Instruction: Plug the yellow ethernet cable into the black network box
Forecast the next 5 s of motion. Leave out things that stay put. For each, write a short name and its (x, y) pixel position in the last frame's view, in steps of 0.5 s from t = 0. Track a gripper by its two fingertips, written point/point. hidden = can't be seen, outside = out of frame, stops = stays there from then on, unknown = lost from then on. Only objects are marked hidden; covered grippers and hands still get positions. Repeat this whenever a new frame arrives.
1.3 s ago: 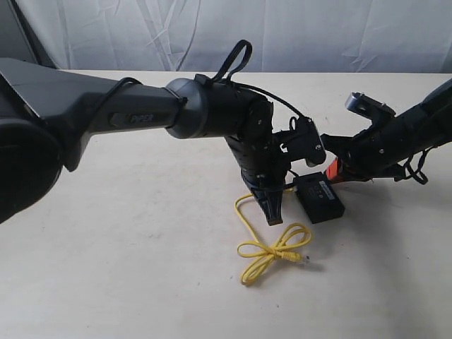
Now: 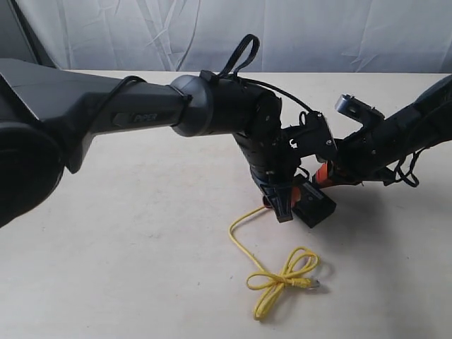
robot's left gripper: (280, 176)/(288, 209) (274, 169)/(280, 203) (266, 142)/(271, 164) (229, 153)/(229, 154) (216, 121)/(217, 121) (188, 75)/(188, 76) (98, 43)/(98, 43) outside outside outside outside
robot's right gripper: (312, 184)/(312, 184) (342, 171)/(342, 171) (343, 169)/(343, 169) (341, 171)/(341, 171) (341, 155)/(341, 155) (361, 135)/(361, 135) (386, 121)/(386, 121) outside outside outside outside

